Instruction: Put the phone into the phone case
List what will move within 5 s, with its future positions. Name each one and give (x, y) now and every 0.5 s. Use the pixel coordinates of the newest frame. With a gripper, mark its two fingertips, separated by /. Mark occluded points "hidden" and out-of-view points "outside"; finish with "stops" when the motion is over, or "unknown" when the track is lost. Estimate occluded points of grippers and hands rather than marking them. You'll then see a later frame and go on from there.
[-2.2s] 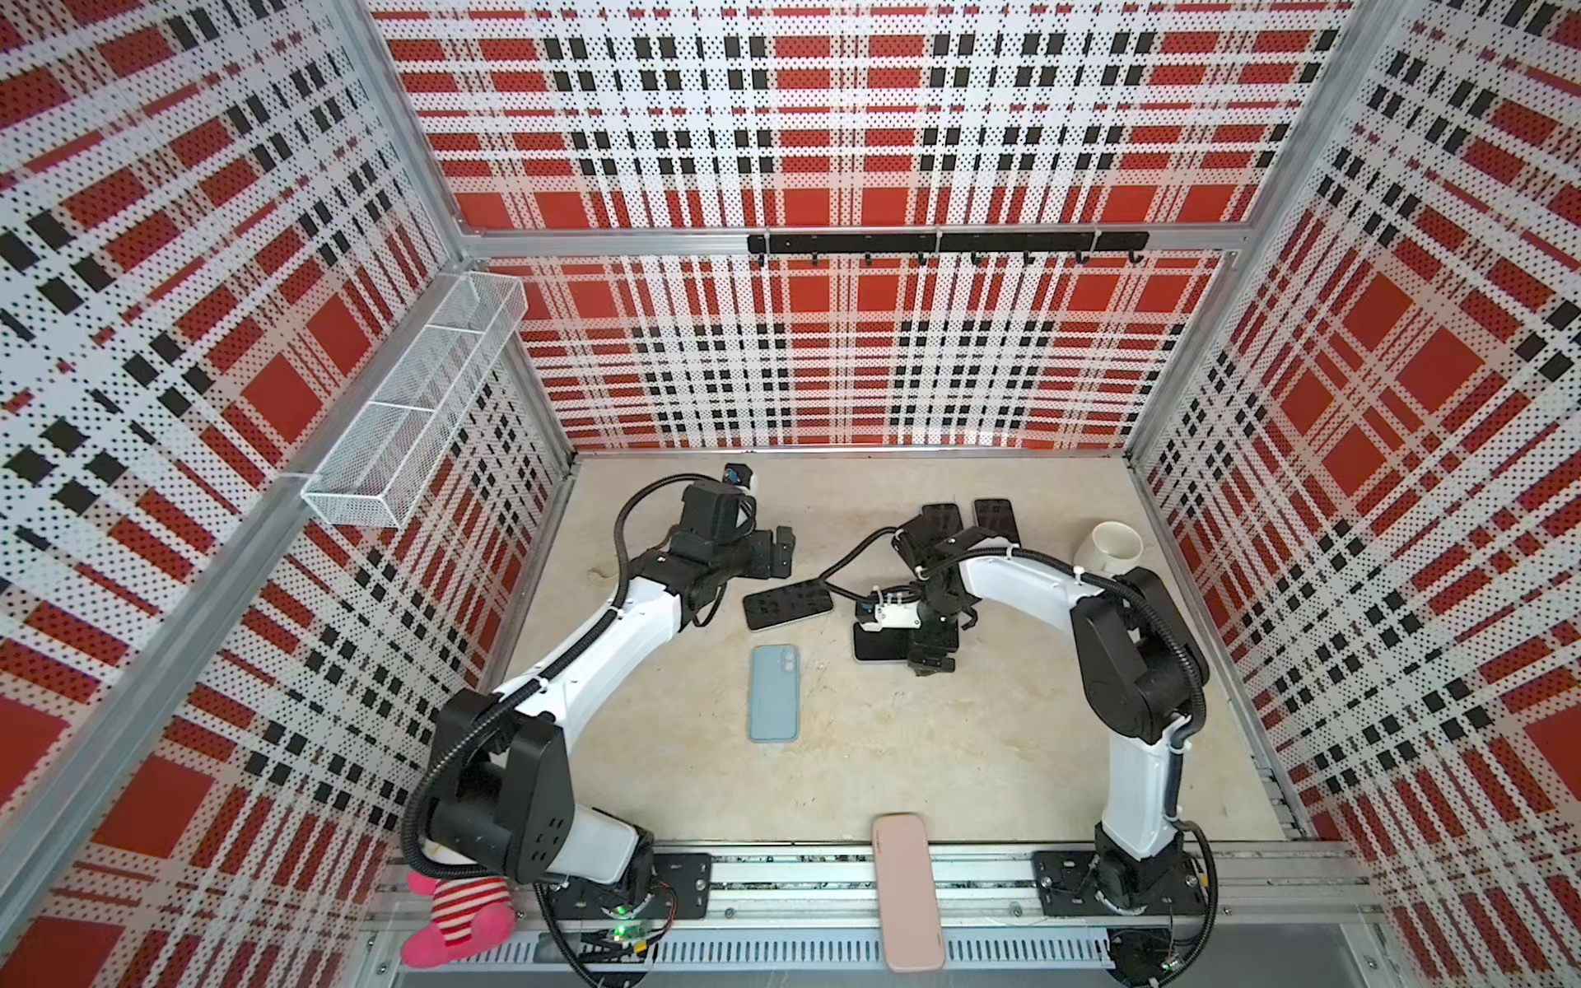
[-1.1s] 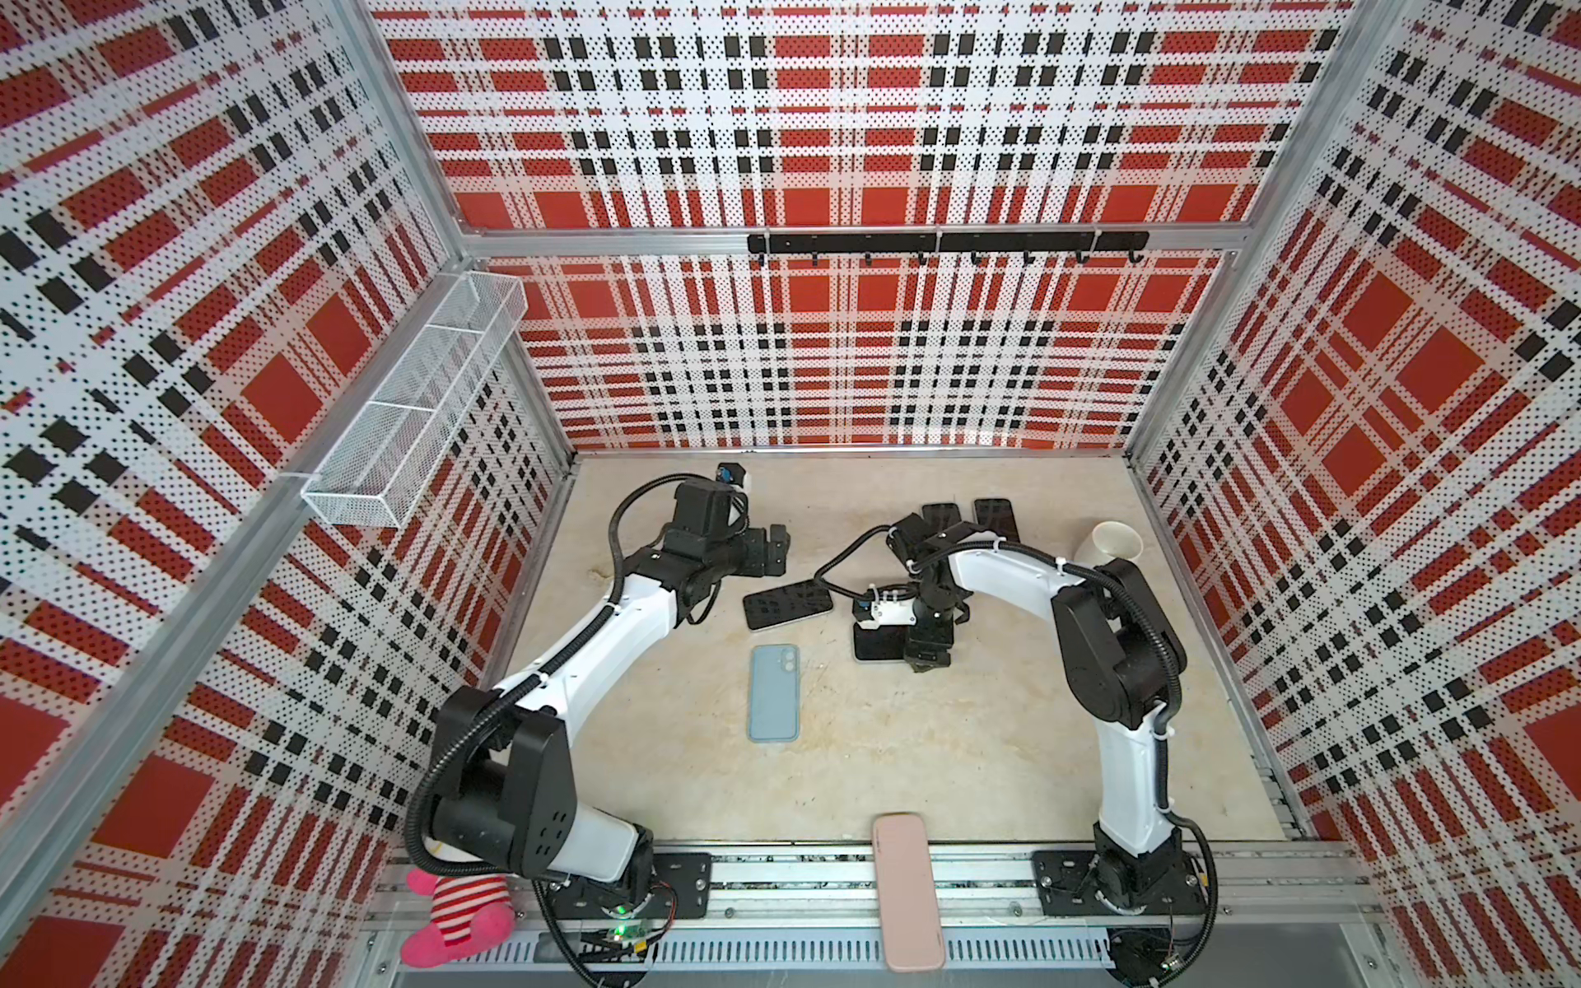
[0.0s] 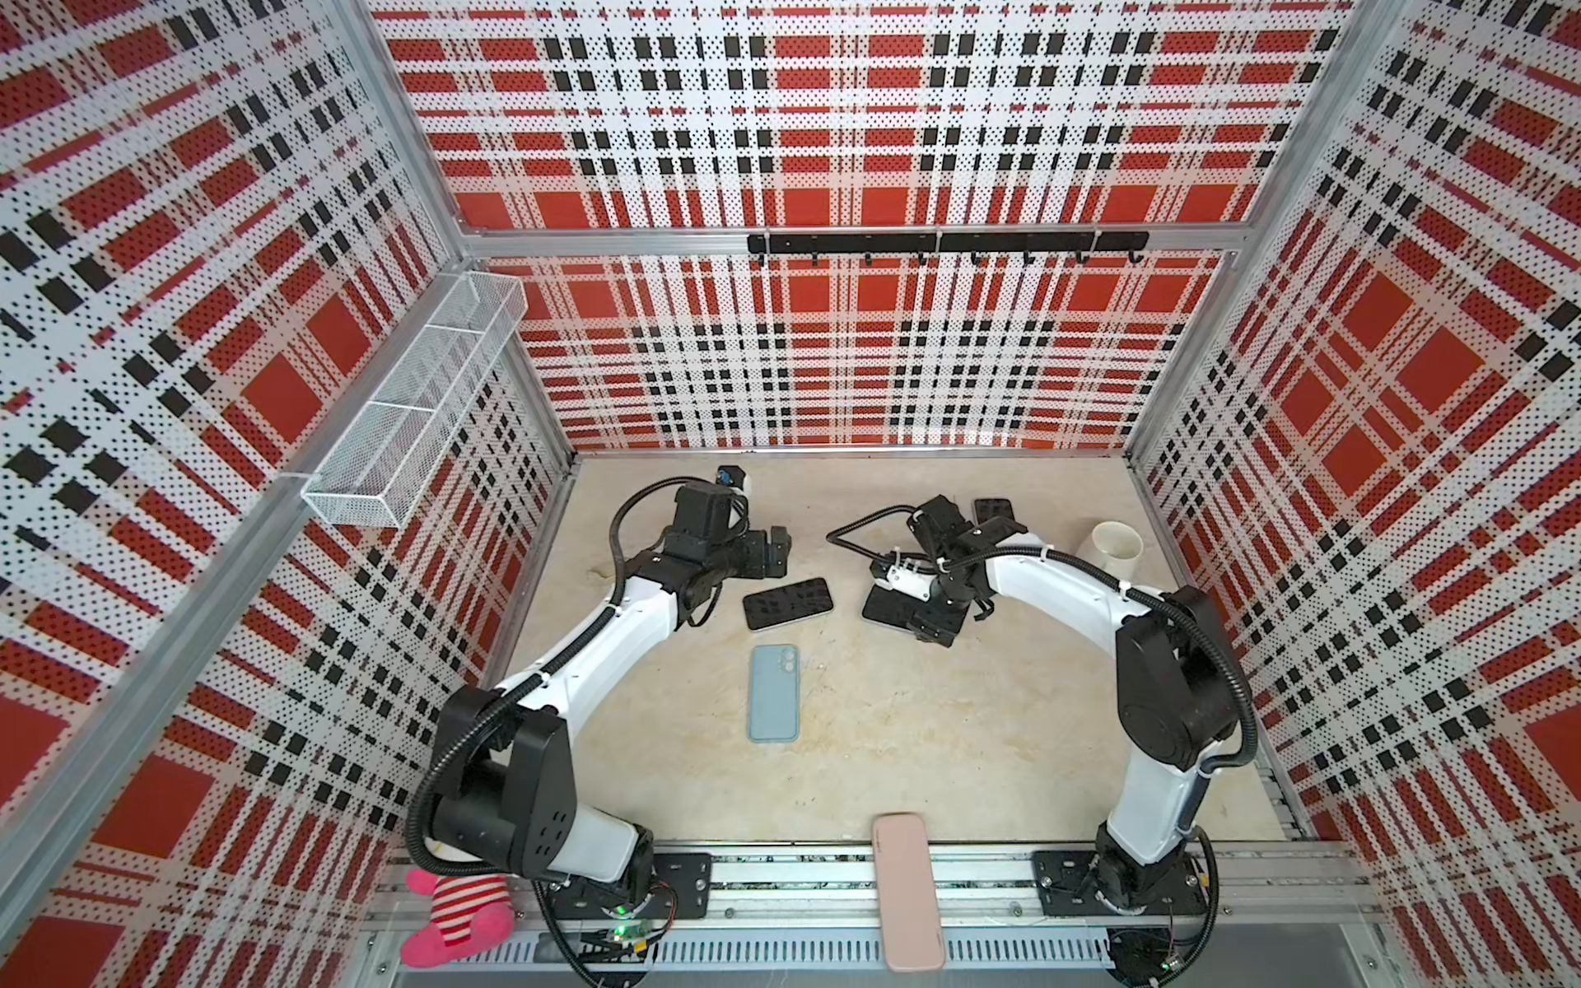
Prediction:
black phone in dark case: (912, 615) (914, 583) (899, 539) stops
robot's left gripper: (732, 539)/(788, 542) (732, 539)/(788, 541) (731, 540)/(788, 541) (733, 541)/(789, 543) (734, 544)/(789, 545) (727, 545)/(783, 546) (744, 562)/(800, 572) (741, 651)/(784, 658) (742, 714)/(761, 710) (799, 720)/(809, 717) (744, 716)/(762, 709)
robot's right gripper: (924, 635)/(941, 595) (914, 603)/(950, 578) (893, 551)/(935, 546) (885, 548)/(926, 548) (871, 546)/(924, 543) (894, 527)/(953, 529) (914, 538)/(973, 538) (936, 539)/(992, 545) stops

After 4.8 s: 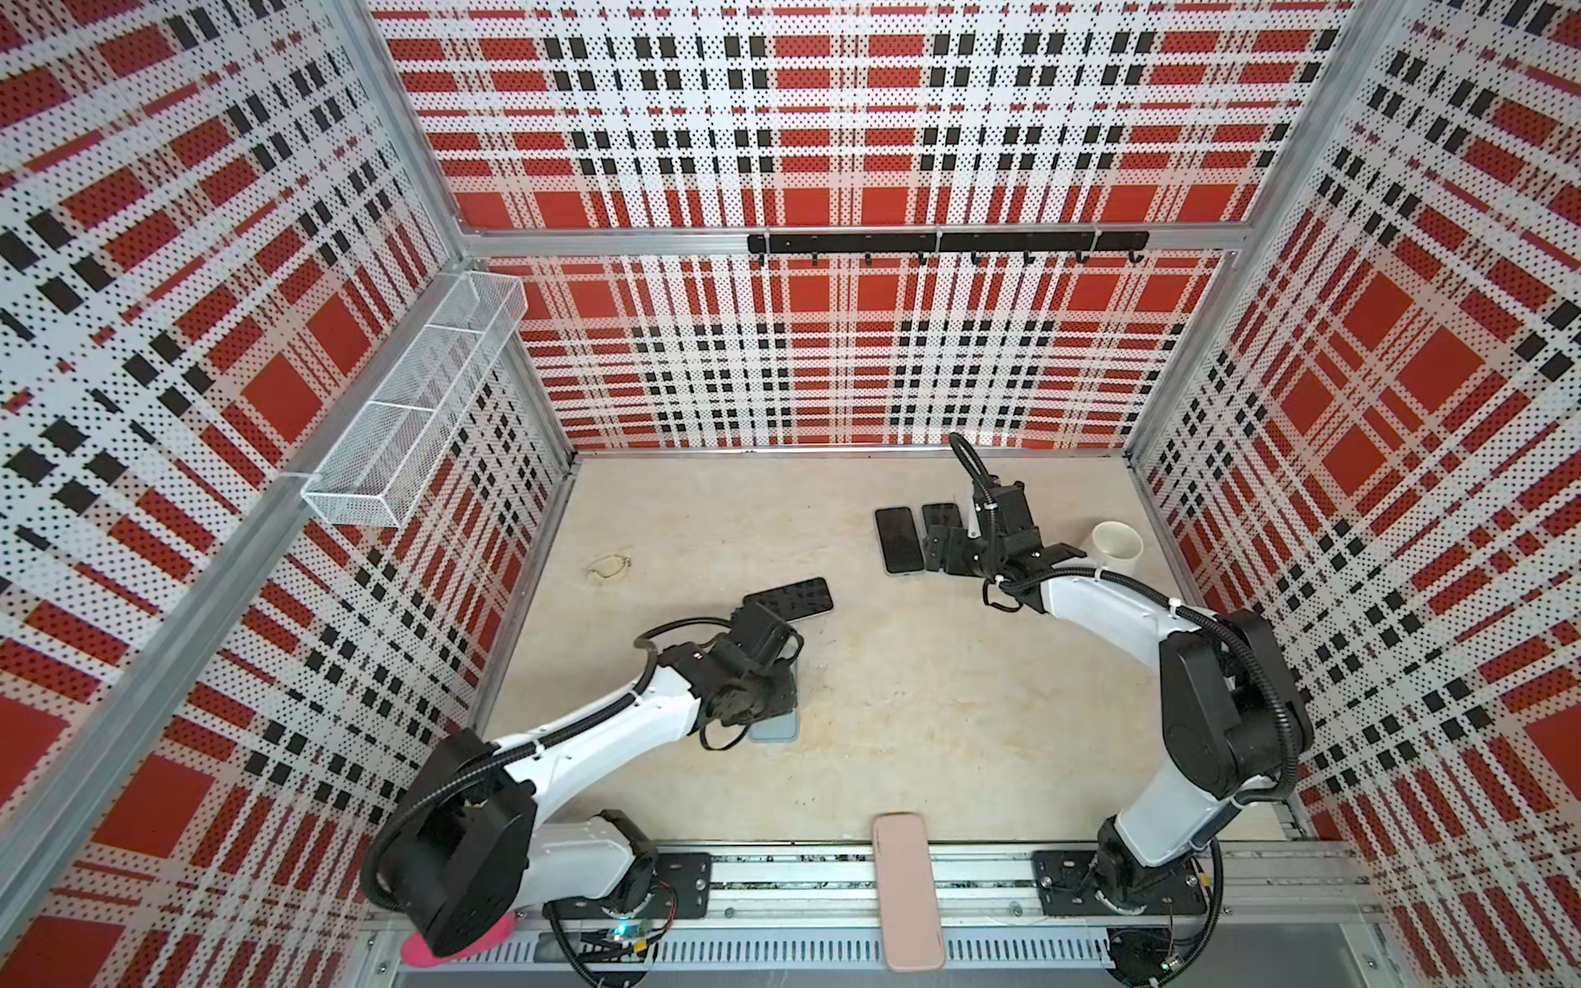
black phone: (788, 603) (788, 603) (788, 603) (788, 603) (788, 603) (788, 603) (788, 602) (782, 597) (761, 586) (759, 589) (762, 602)
light blue phone case: (773, 692) (783, 692) (818, 667) stops
robot's left gripper: (770, 699)/(788, 694) (761, 732)/(775, 724) (858, 670)/(872, 664) (796, 602)/(844, 601) (769, 570)/(820, 596) (777, 571)/(816, 609) (783, 577)/(813, 618) (778, 568)/(810, 602) (757, 566)/(787, 584) (750, 574)/(785, 588) (749, 581)/(788, 585)

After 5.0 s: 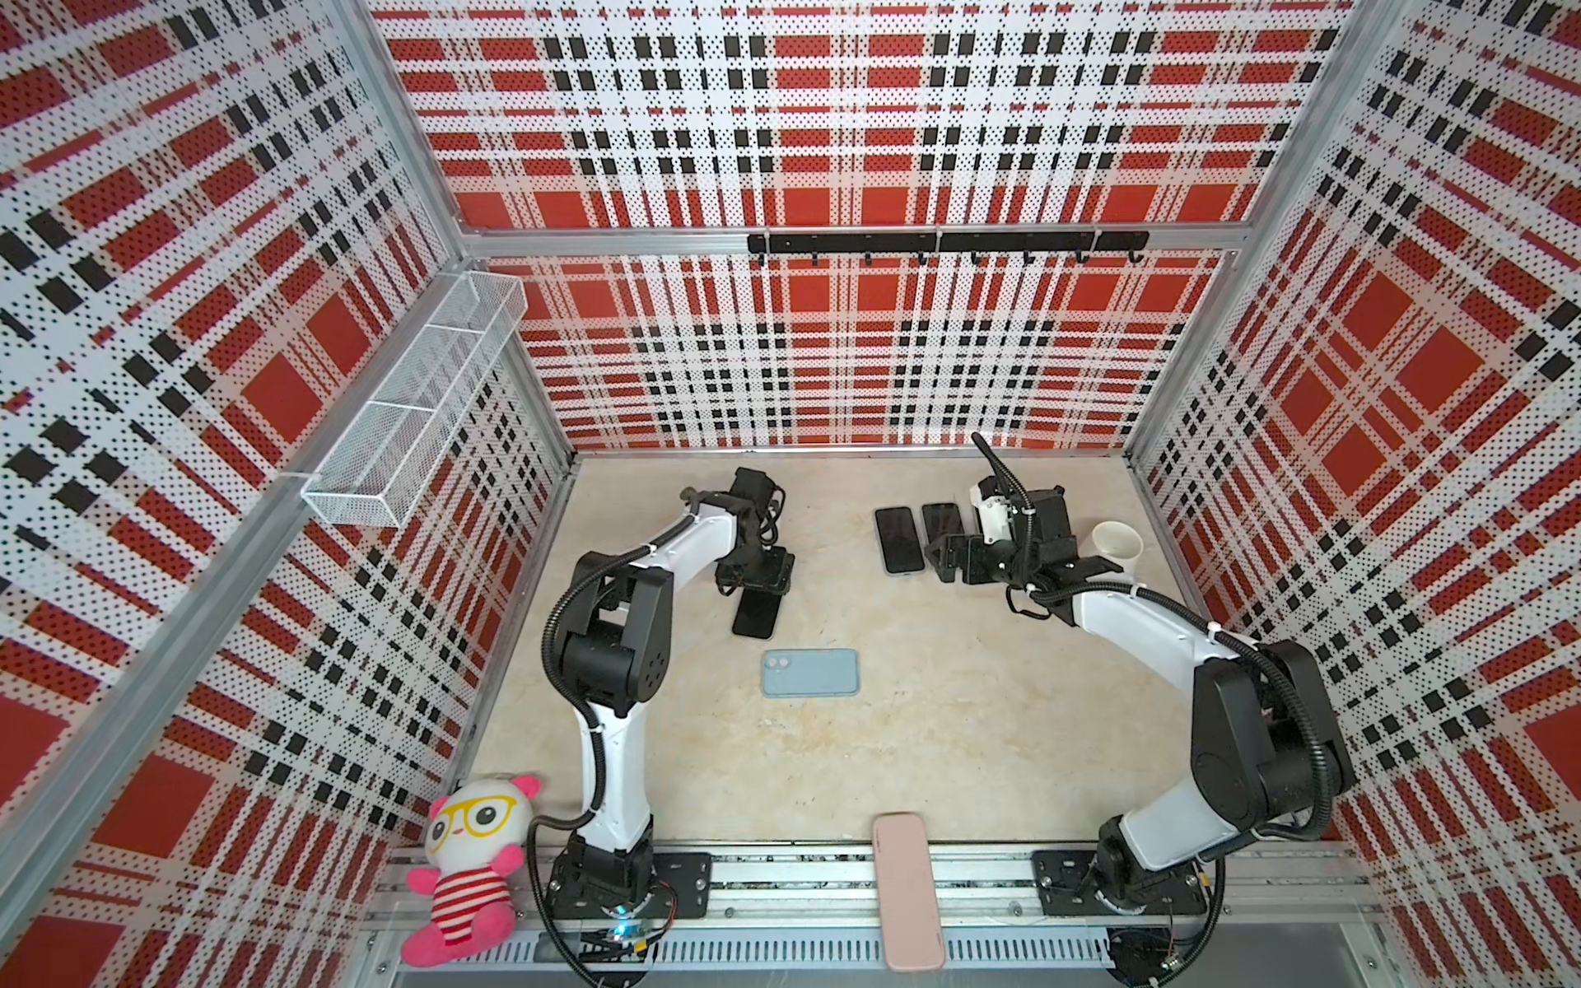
black phone: (761, 603) (773, 598) (799, 600) (814, 598) (819, 599) (866, 592) (935, 592) (986, 627) (977, 638) (957, 648) (941, 648)
robot's left gripper: (748, 583)/(787, 588) (756, 579)/(794, 572) (768, 592)/(791, 561) (790, 598)/(802, 561) (791, 597)/(803, 560) (790, 597)/(813, 554) (769, 541)/(809, 519) (759, 580)/(802, 572) (755, 650)/(794, 647) (754, 671)/(783, 669) (766, 667)/(784, 665)
robot's right gripper: (929, 550)/(977, 547) (875, 603)/(910, 595) (813, 614)/(842, 605) (807, 608)/(823, 601) (813, 602)/(818, 600) (843, 607)/(846, 606) (947, 602)/(951, 602) (990, 631)/(994, 632) (995, 641)/(999, 642) (973, 654)/(976, 656) (959, 653)/(962, 655)

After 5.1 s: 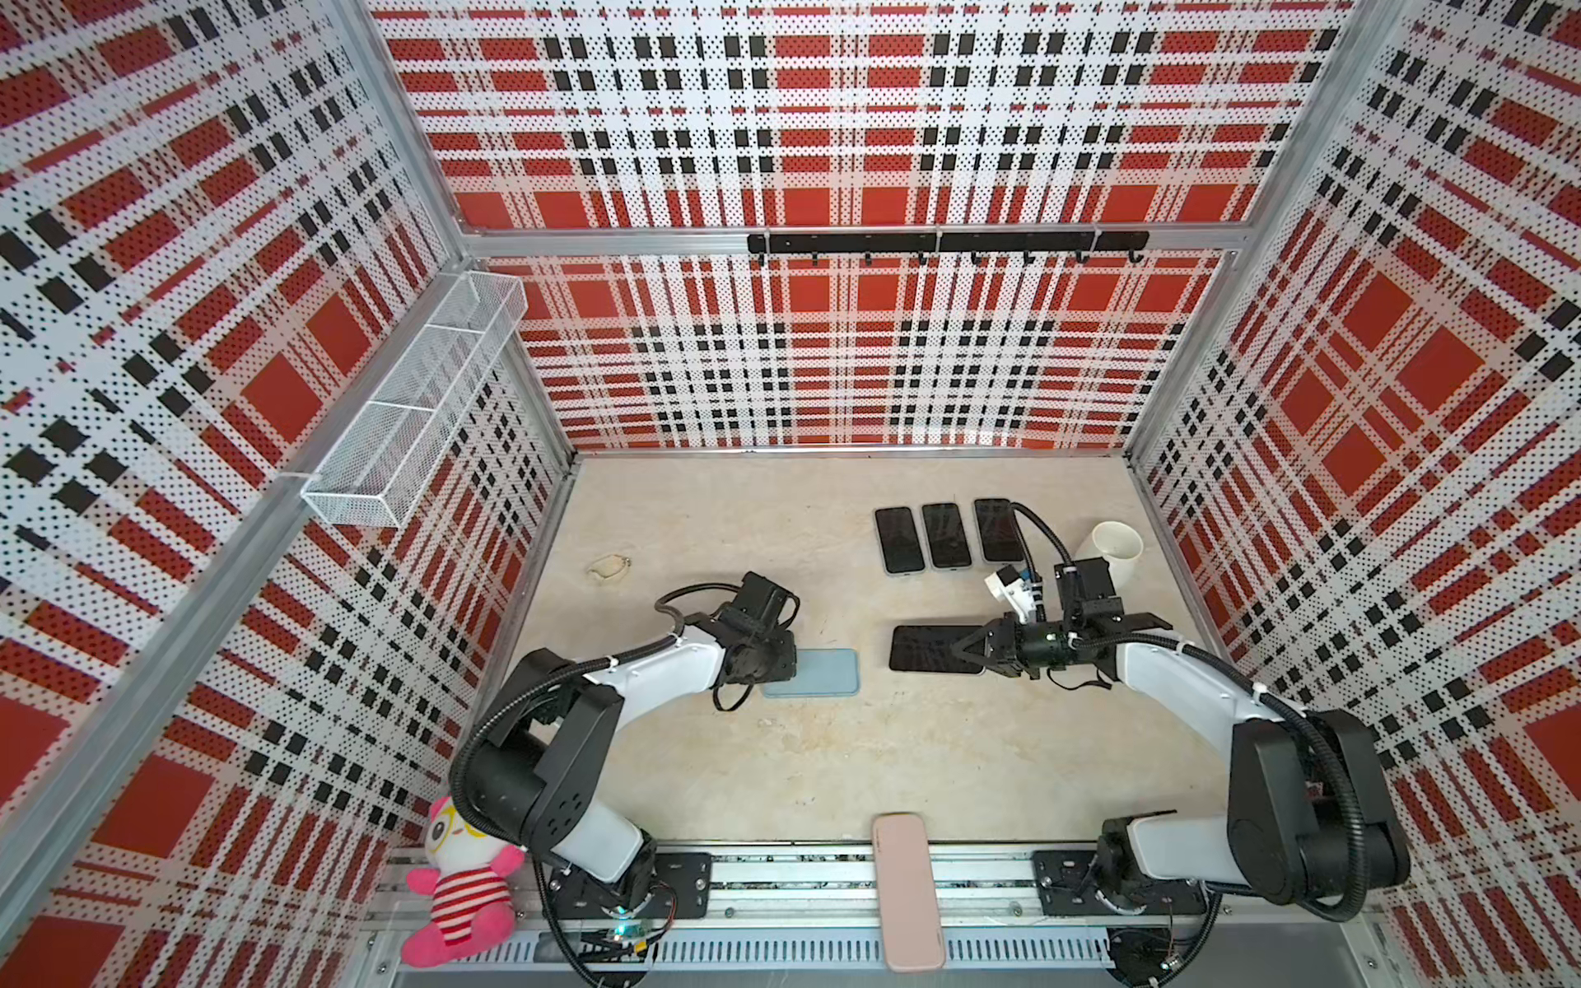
black phone: (939, 647) (899, 662) (882, 655) (891, 657) (890, 659) (887, 664) (872, 669) (861, 669) (900, 652) (934, 626) (958, 625)
light blue phone case: (810, 672) (810, 672) (810, 672) (819, 670) (835, 669) (844, 674) (849, 689) (843, 698) (853, 686) stops
robot's left gripper: (772, 664)/(789, 662) (768, 640)/(787, 637) (759, 676)/(775, 673) (780, 675)/(790, 672) (789, 659)/(815, 651) (801, 651)/(827, 645) (808, 653)/(838, 645) (813, 658)/(836, 650) (805, 650)/(830, 646) (824, 608)/(848, 617) (838, 638)/(856, 651)
robot's right gripper: (954, 652)/(956, 654) (912, 665)/(915, 667) (893, 656)/(896, 658) (904, 658)/(906, 660) (903, 661)/(906, 663) (903, 666)/(906, 668) (886, 672)/(889, 674) (877, 672)/(879, 674) (909, 651)/(912, 652) (939, 634)/(942, 635) (972, 628)/(974, 630)

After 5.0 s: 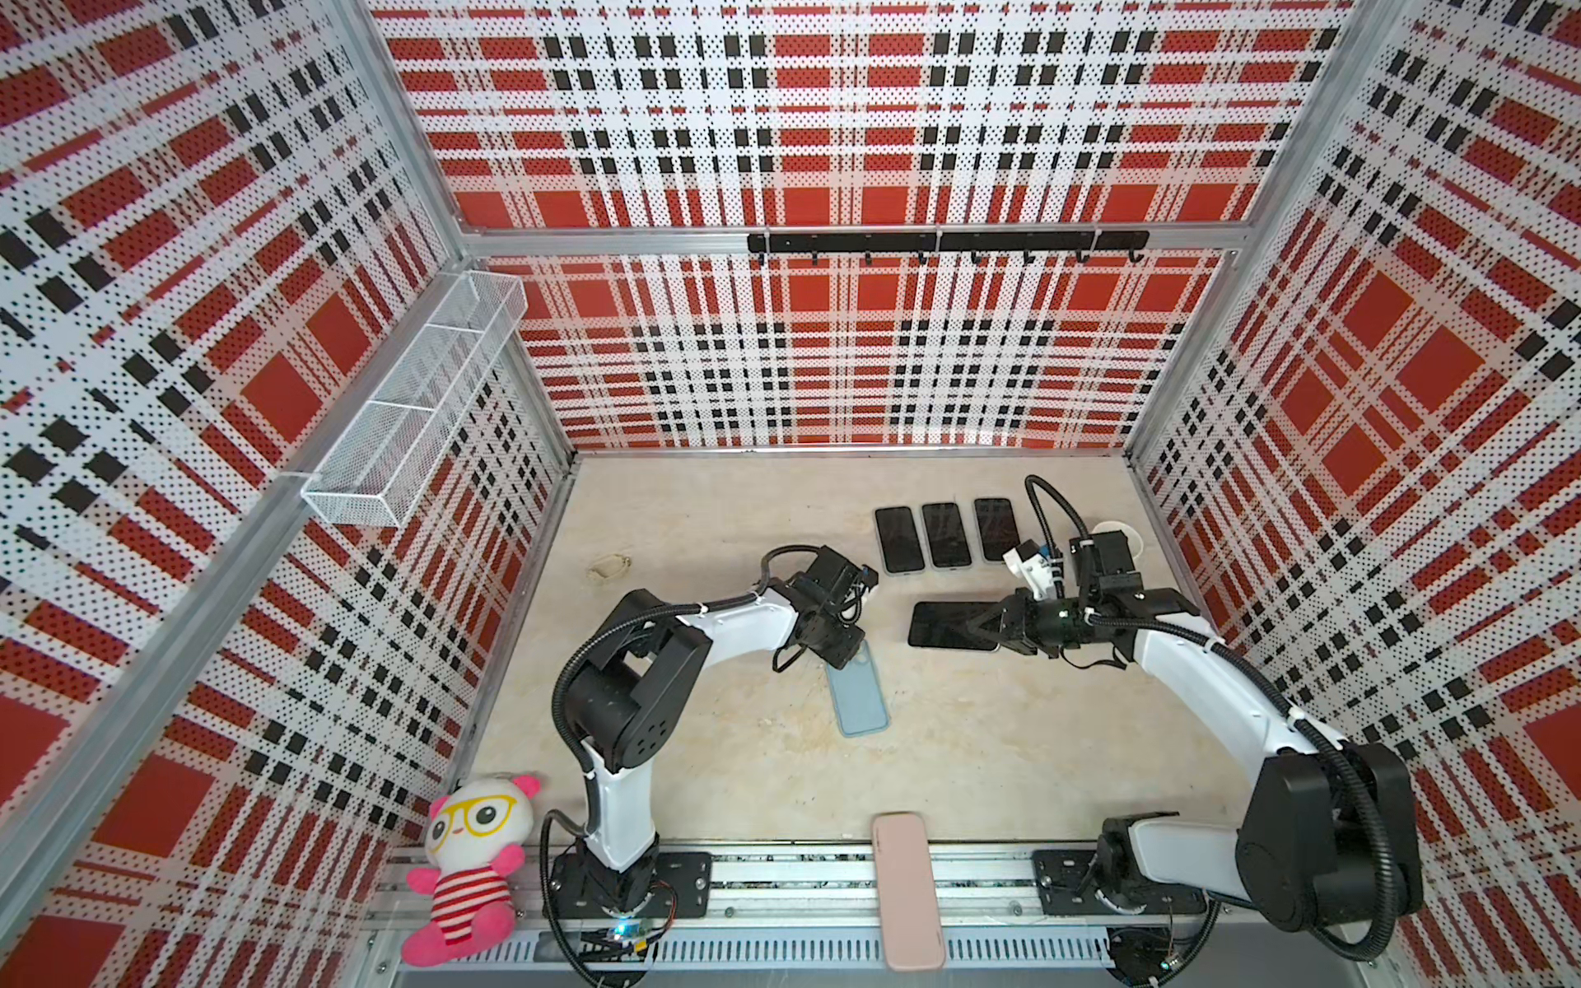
black phone: (958, 625) (954, 630) (909, 647) (904, 652) (898, 652) (884, 651) stops
light blue phone case: (855, 687) (872, 664) (862, 657) (862, 667) (862, 665) (861, 659) (859, 646) (866, 654) stops
robot's left gripper: (838, 638)/(856, 651) (829, 645)/(831, 645) (813, 664)/(814, 664) (805, 667)/(828, 658) (812, 663)/(831, 656) (814, 662)/(832, 654) stops
robot's right gripper: (972, 628)/(974, 630) (967, 632)/(970, 634) (925, 649)/(927, 651) (918, 653)/(920, 655) (913, 654)/(915, 656) (898, 652)/(900, 654) (888, 645)/(890, 647) (882, 654)/(884, 656) (886, 653)/(894, 658) (902, 643)/(916, 646) (915, 642)/(929, 644)

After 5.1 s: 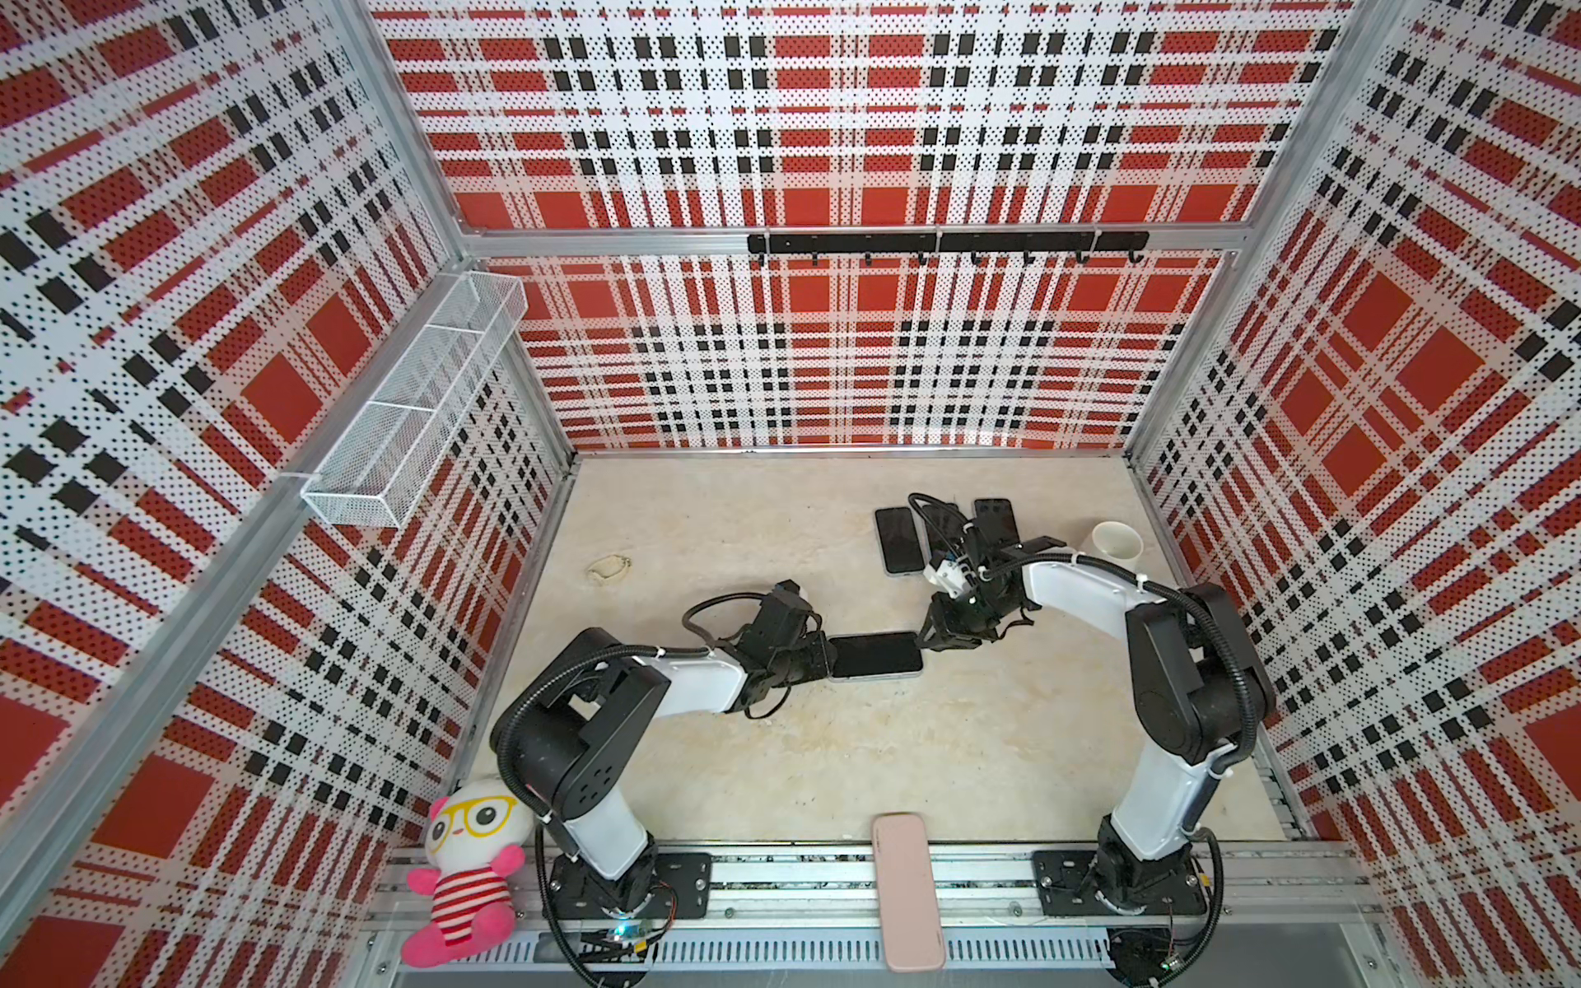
robot's right gripper: (920, 644)/(931, 645) (922, 666)/(927, 667) (919, 669)/(923, 670) (919, 675)/(923, 676) (919, 677)/(922, 677) (918, 677)/(923, 678) (924, 643)/(934, 644) (917, 642)/(924, 642) (916, 643)/(923, 643) (912, 633)/(927, 632) (918, 628)/(929, 627)

